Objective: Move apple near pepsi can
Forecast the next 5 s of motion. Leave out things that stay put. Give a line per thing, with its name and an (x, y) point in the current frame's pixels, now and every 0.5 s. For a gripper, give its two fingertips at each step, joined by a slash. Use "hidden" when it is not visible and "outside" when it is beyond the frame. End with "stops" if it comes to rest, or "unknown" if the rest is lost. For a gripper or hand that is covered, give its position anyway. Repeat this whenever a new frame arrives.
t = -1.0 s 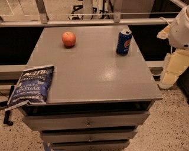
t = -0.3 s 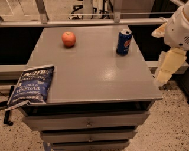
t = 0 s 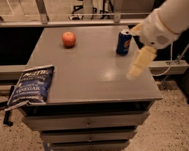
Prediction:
red apple: (69, 39) (69, 39) (69, 39) (69, 39) (69, 39) (69, 39) (69, 39) (69, 39) (71, 37) (71, 35) (76, 38)
robot gripper: (130, 78)/(126, 33) (115, 75)/(114, 30) (103, 70)/(105, 26) (89, 63)/(93, 23) (69, 57)/(75, 23) (63, 53)/(73, 25) (60, 49)/(72, 26) (62, 46)/(72, 29) (66, 42)/(73, 32) (68, 41)/(74, 28) (73, 46)/(79, 31)

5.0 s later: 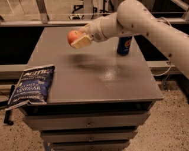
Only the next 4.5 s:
red apple: (76, 38) (100, 43) (120, 48) (128, 50) (129, 51) stops
robot gripper: (73, 46)/(79, 31) (96, 50)/(102, 36) (116, 54)/(121, 41) (123, 56)/(129, 43) (123, 56)/(130, 44) (123, 57)/(131, 45) (123, 58)/(131, 45) (123, 64)/(141, 40) (123, 66)/(145, 38) (133, 65)/(151, 40)

